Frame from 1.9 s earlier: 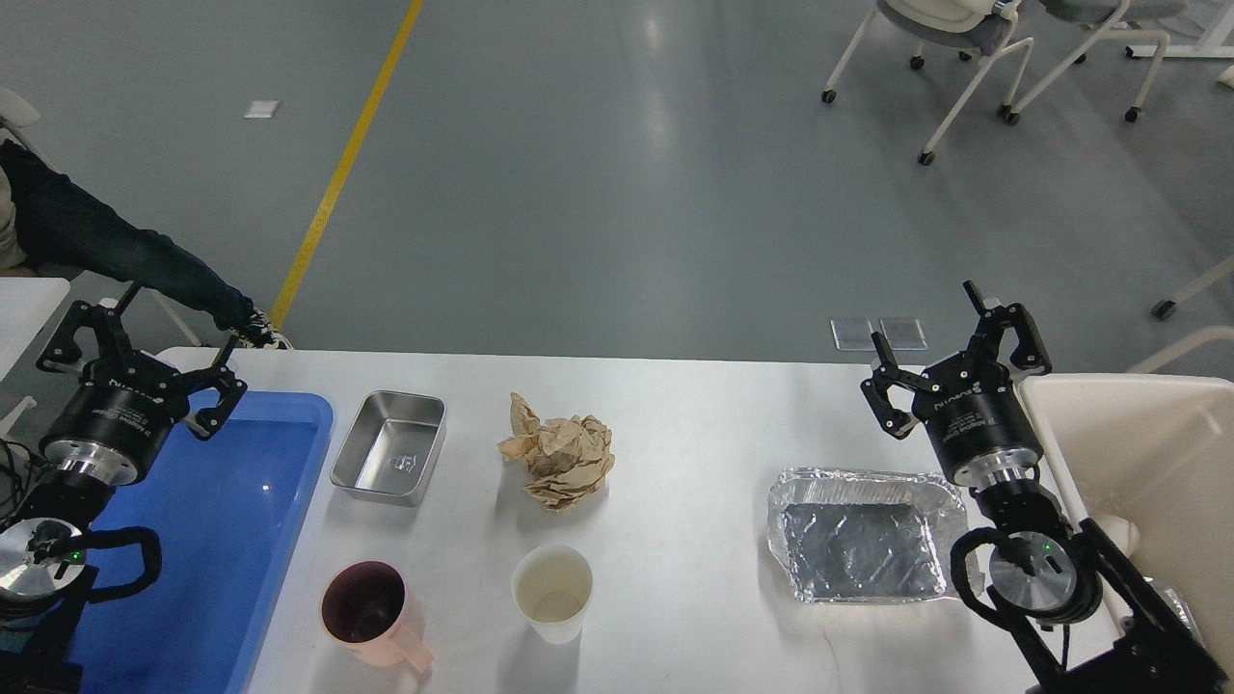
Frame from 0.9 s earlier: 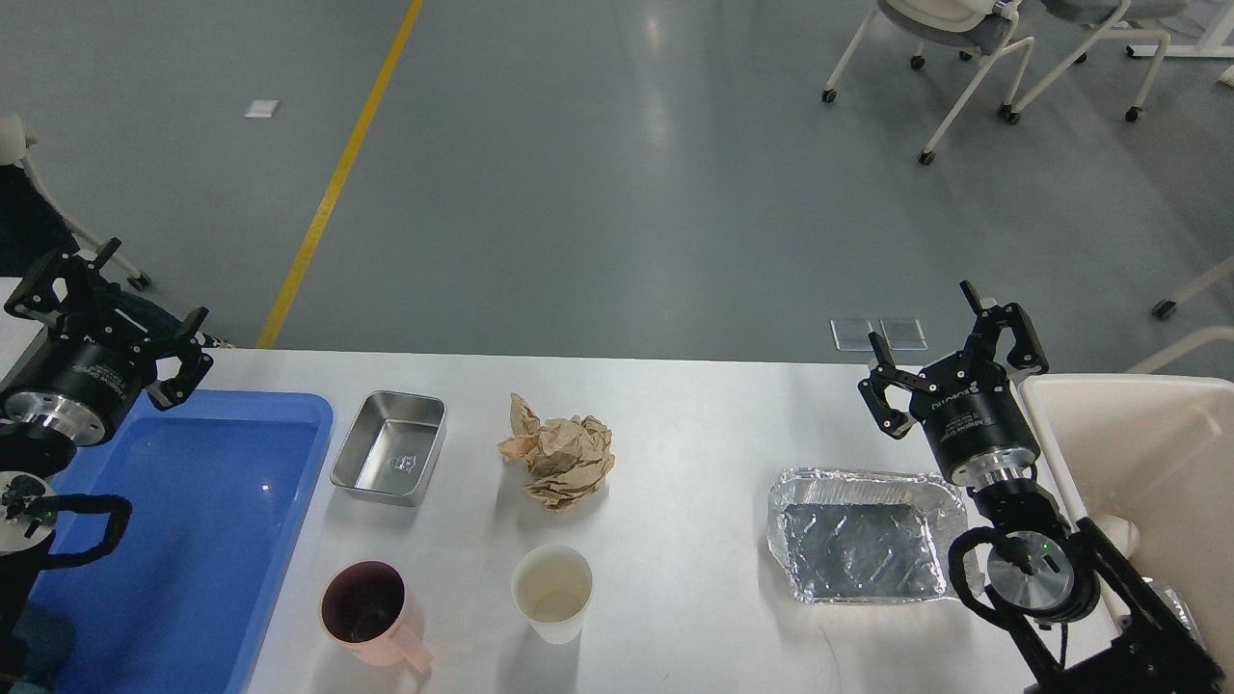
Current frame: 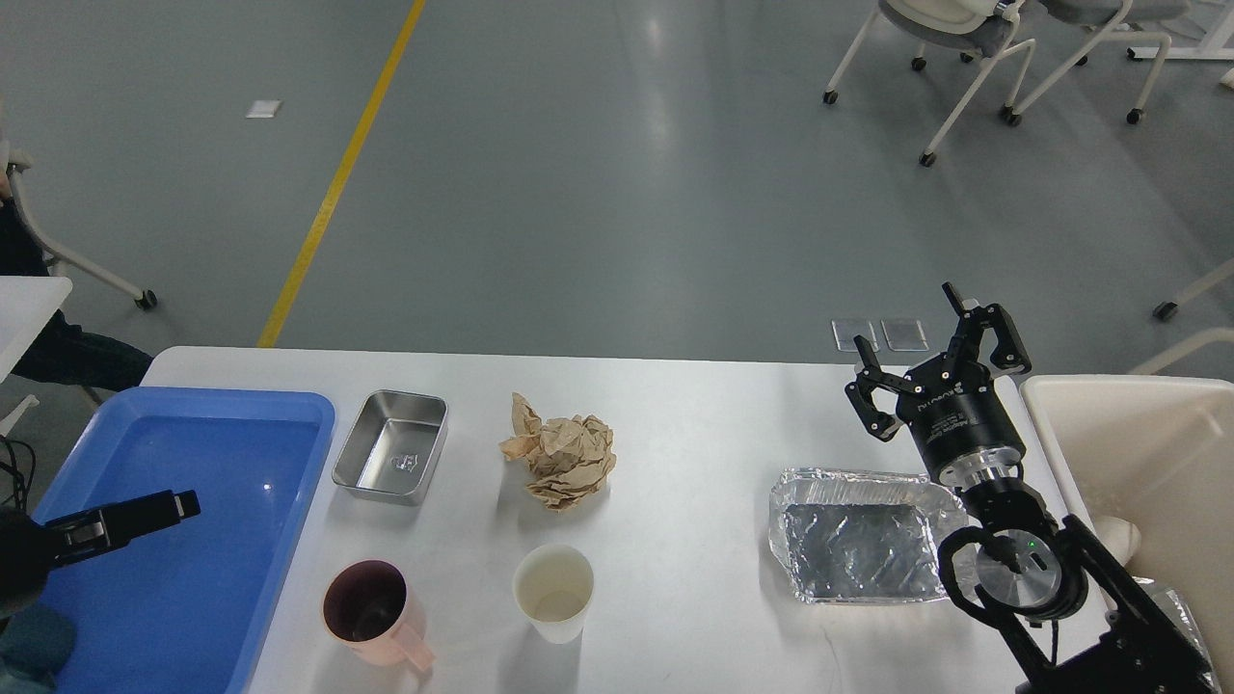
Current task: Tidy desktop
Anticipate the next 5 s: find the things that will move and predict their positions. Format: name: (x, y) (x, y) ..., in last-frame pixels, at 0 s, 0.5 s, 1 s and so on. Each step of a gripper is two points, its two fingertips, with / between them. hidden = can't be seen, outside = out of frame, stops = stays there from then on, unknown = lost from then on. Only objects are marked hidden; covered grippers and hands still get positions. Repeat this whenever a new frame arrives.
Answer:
pink mug: (374, 615) (374, 615) (374, 615) (374, 615) (364, 617) (239, 488) (160, 505) (143, 572) (145, 628) stops
robot's left gripper: (195, 498)/(116, 524) (302, 535)/(232, 547) (329, 593)/(263, 591) (354, 595)/(322, 593) (328, 600)/(328, 600) (204, 462)/(203, 462) (100, 448)/(99, 448) (89, 598)/(86, 598) (133, 602)/(51, 610) (117, 551)/(28, 557) (111, 328)/(24, 325)

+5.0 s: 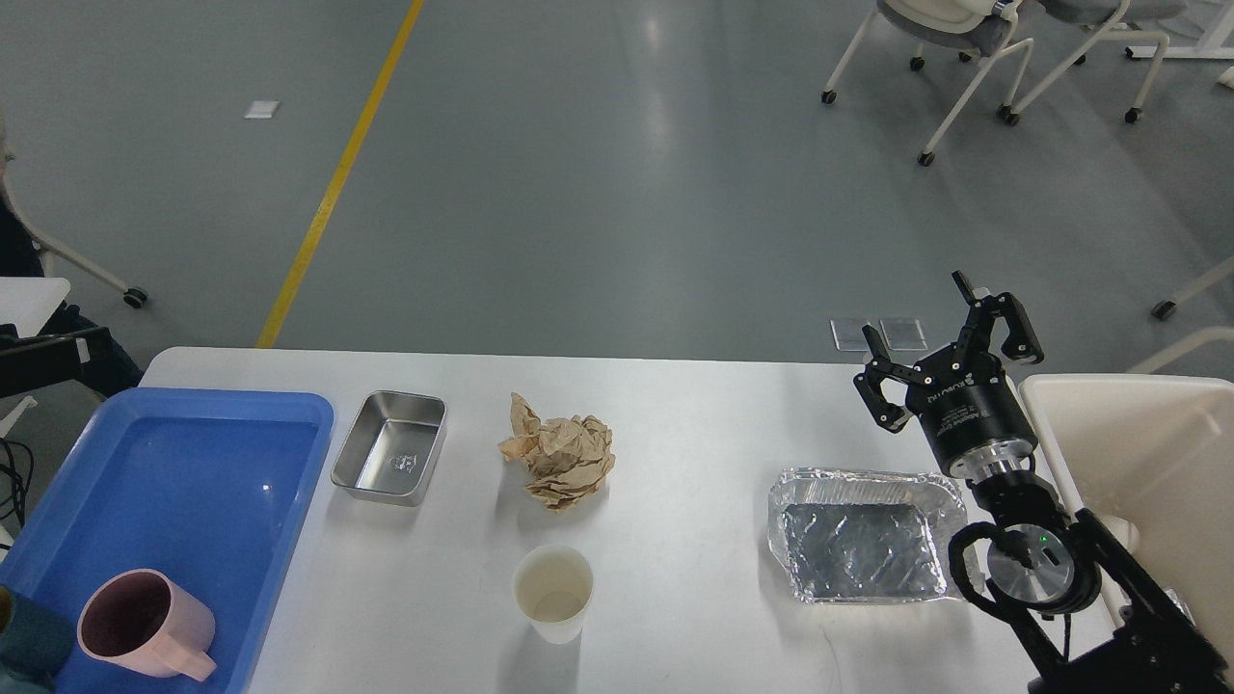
small steel container: (389, 447) (389, 447) (389, 447) (389, 447) (389, 447) (386, 435) (368, 368) (344, 288) (150, 291) (116, 373) (158, 421)
robot's left gripper: (109, 330)/(22, 328) (131, 331)/(47, 330) (188, 349)/(114, 359) (347, 390)/(285, 398) (383, 433)/(338, 434) (353, 445)/(337, 445) (346, 451)/(346, 451) (282, 273)/(282, 273) (58, 268)/(56, 268) (96, 420)/(92, 420) (184, 445)/(110, 464)
robot's right gripper: (952, 266)/(871, 316) (954, 266)/(873, 316) (955, 267)/(875, 317) (976, 266)/(895, 317) (991, 263)/(908, 314) (1000, 260)/(917, 311) (1000, 258)/(917, 309) (1001, 252)/(917, 303) (996, 254)/(913, 306) stops

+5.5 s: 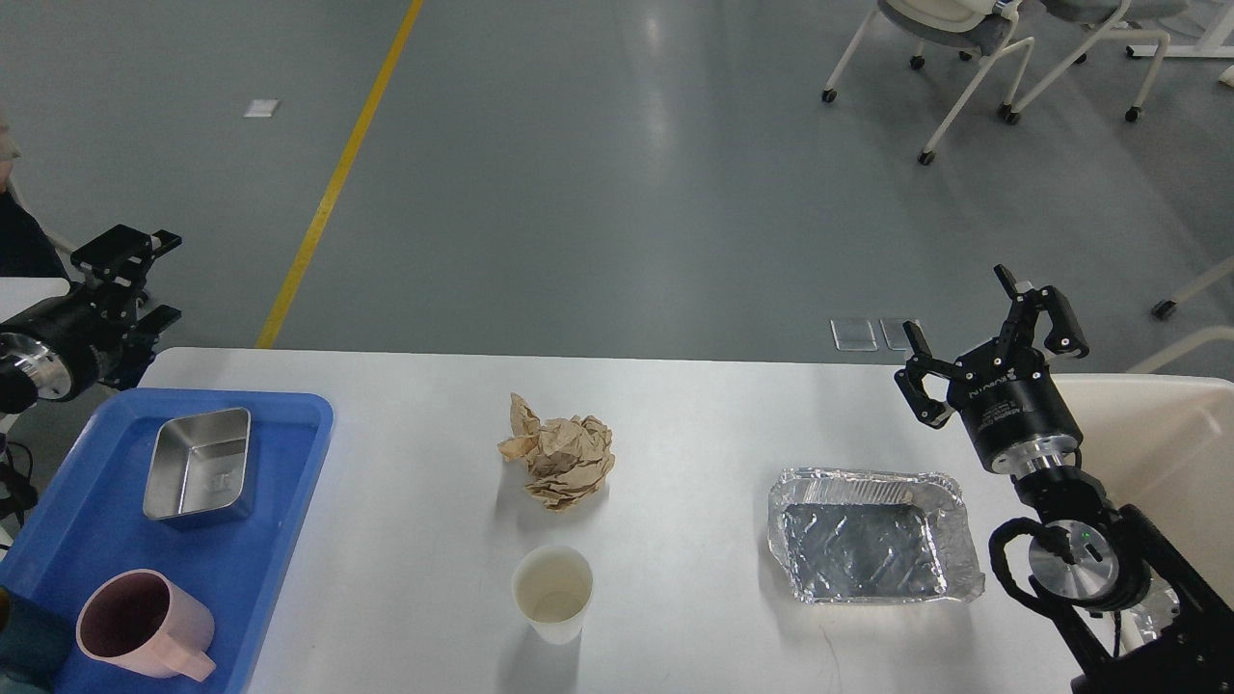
aluminium foil tray: (873, 536) (873, 536) (873, 536) (873, 536) (873, 536) (873, 536) (873, 536) (864, 534) (874, 536) (967, 372) (853, 362)
robot's left gripper: (167, 241)/(162, 309) (203, 265)/(266, 327) (143, 322)/(228, 368) (165, 331)/(248, 377) (184, 340)/(264, 386) (201, 346)/(279, 392) (202, 349)/(280, 396) (204, 354)/(280, 400) (203, 359)/(279, 406) (206, 355)/(281, 402) (222, 366)/(291, 416)
robot's right gripper: (995, 260)/(913, 311) (994, 254)/(934, 319) (976, 371)/(1012, 413) (1130, 449)/(1210, 469) (1025, 514)/(1096, 518) (942, 521)/(1008, 521) (940, 549)/(1004, 551) (934, 567)/(934, 567) (940, 533)/(940, 533) (1040, 394)/(1040, 394) (926, 390)/(926, 390)

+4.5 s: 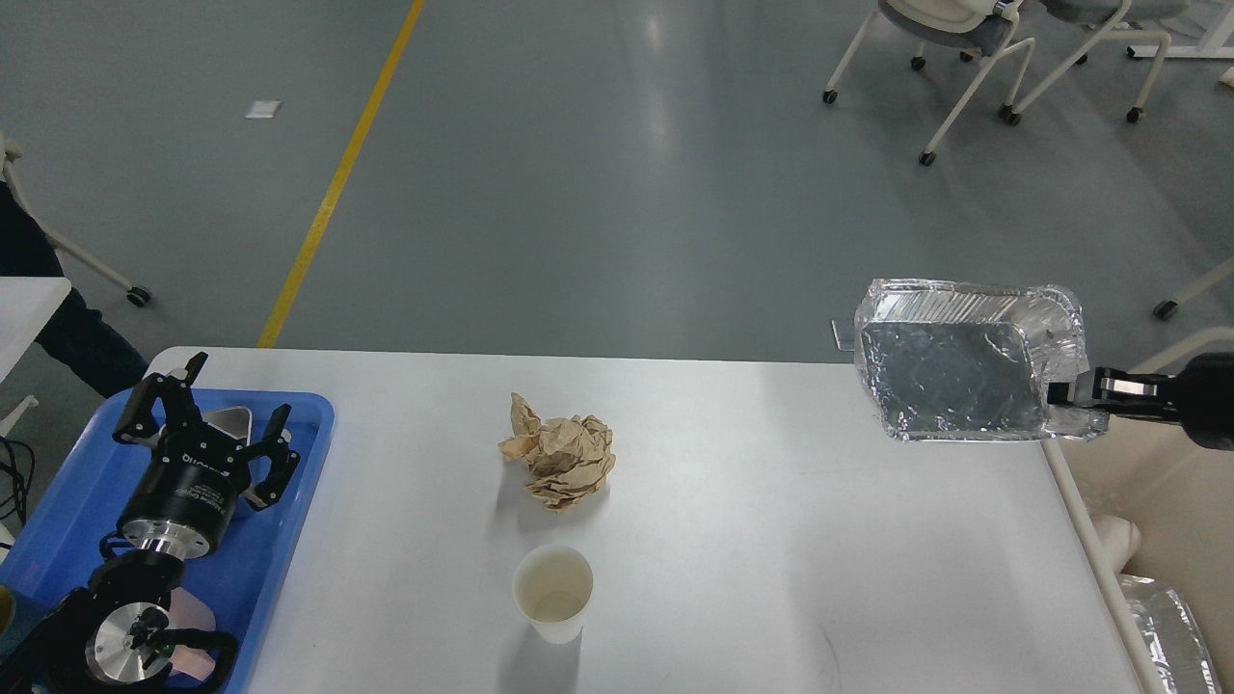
aluminium foil tray: (974, 360) (845, 362) (763, 376) (747, 383) stops
white paper cup: (553, 594) (553, 594) (553, 594) (553, 594) (553, 594) (553, 594) (553, 594) (553, 594) (540, 602) (489, 516) (450, 295)
robot's left gripper: (210, 356)/(284, 403) (222, 366)/(291, 417) (286, 336)/(332, 400) (162, 303)/(135, 353) (92, 390)/(28, 427) (353, 463)/(294, 485) (506, 546)/(447, 548) (581, 582)/(523, 572) (540, 582)/(536, 581) (520, 557)/(520, 557) (428, 253)/(427, 252)
robot's right gripper: (1040, 390)/(1040, 390) (915, 389)/(915, 389) (832, 395)/(832, 395) (821, 403)/(821, 403) (824, 407)/(824, 407) stops

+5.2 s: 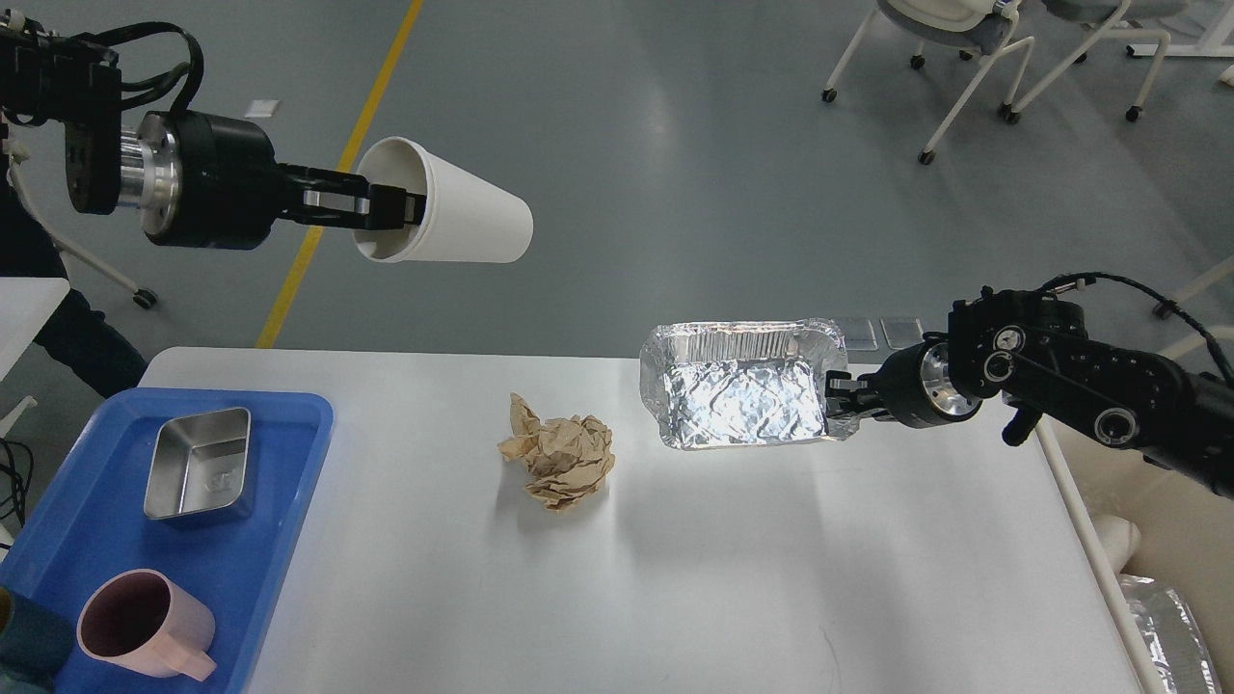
aluminium foil tray: (746, 384) (715, 372) (707, 374) (702, 382) (711, 385) (719, 387) (719, 388) (718, 383) (720, 372) stops
white paper cup: (442, 206) (614, 302) (698, 343) (748, 353) (761, 363) (769, 371) (767, 375) (768, 370) (770, 360) stops
robot's left gripper: (451, 199)/(449, 198) (614, 302)/(610, 301) (705, 336)/(660, 326) (748, 320)/(687, 312) (716, 265)/(646, 260) (330, 275)/(261, 285) (144, 345)/(72, 383) (234, 393)/(171, 428) (442, 395)/(384, 409) (516, 424)/(456, 421) (533, 422)/(474, 395)
robot's right gripper: (823, 407)/(823, 407) (793, 398)/(793, 398) (786, 399)/(786, 399) (780, 402)/(780, 402) (786, 410)/(786, 410) (796, 417)/(796, 417) (799, 415)/(799, 415) (794, 414)/(794, 414) (793, 403)/(793, 403) stops

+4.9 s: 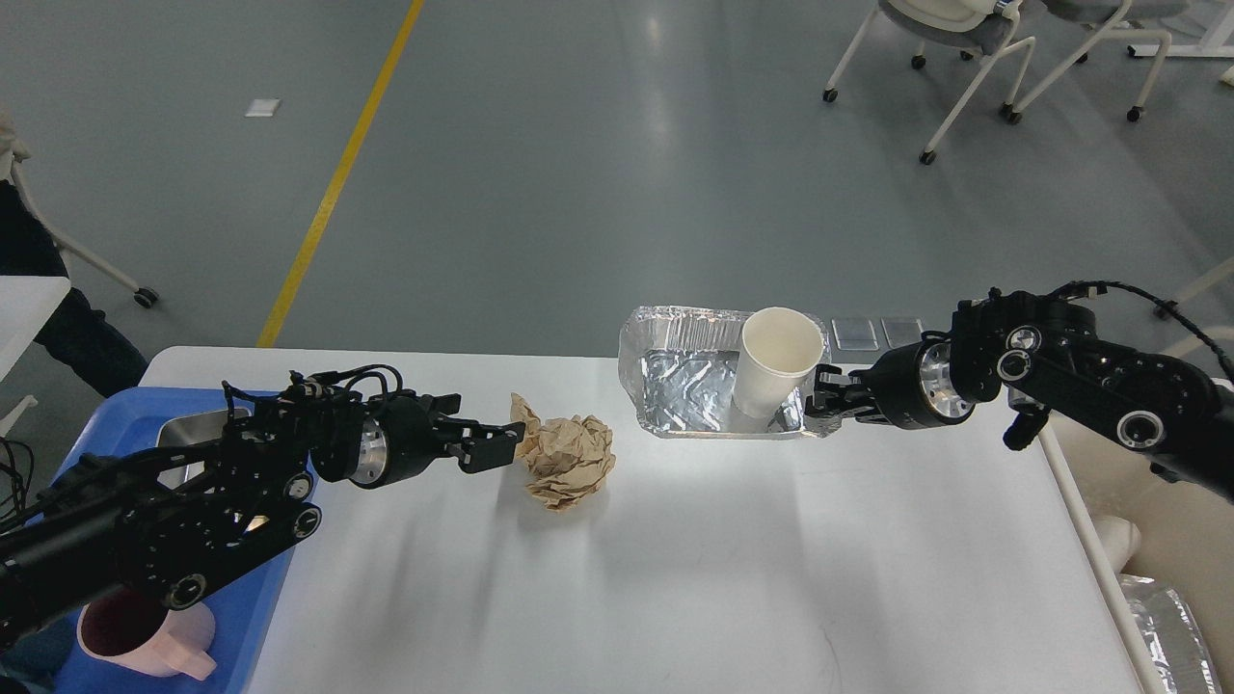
aluminium foil tray: (727, 372) (735, 367) (740, 365) (739, 359) (732, 362) (728, 372) (707, 379) (702, 375) (703, 374) (715, 374) (871, 348)
white paper cup: (777, 360) (784, 355) (790, 356) (789, 352) (782, 355) (776, 364) (757, 370) (754, 365) (763, 357) (776, 355) (937, 338)
crumpled brown paper: (559, 457) (559, 457) (571, 454) (584, 453) (524, 427) (413, 380) (408, 200) (575, 253) (661, 323) (678, 360) (840, 319)
robot's left gripper: (516, 422)/(457, 398) (569, 440)/(512, 410) (589, 456)/(535, 426) (582, 451)/(579, 449) (540, 433)/(540, 433) (418, 390)/(418, 389) (382, 167)/(381, 166) (587, 251)/(584, 249) (682, 329)/(615, 305) (635, 266)/(569, 259) (304, 91)/(344, 176)
robot's right gripper: (803, 404)/(803, 404) (807, 399)/(807, 399) (814, 399)/(814, 399) (812, 397)/(812, 397) (803, 394)/(803, 394) (800, 404)/(800, 404) (780, 413)/(780, 413) (778, 409)/(778, 409) (777, 403)/(777, 403) (792, 402)/(792, 402) (846, 380)/(846, 380)

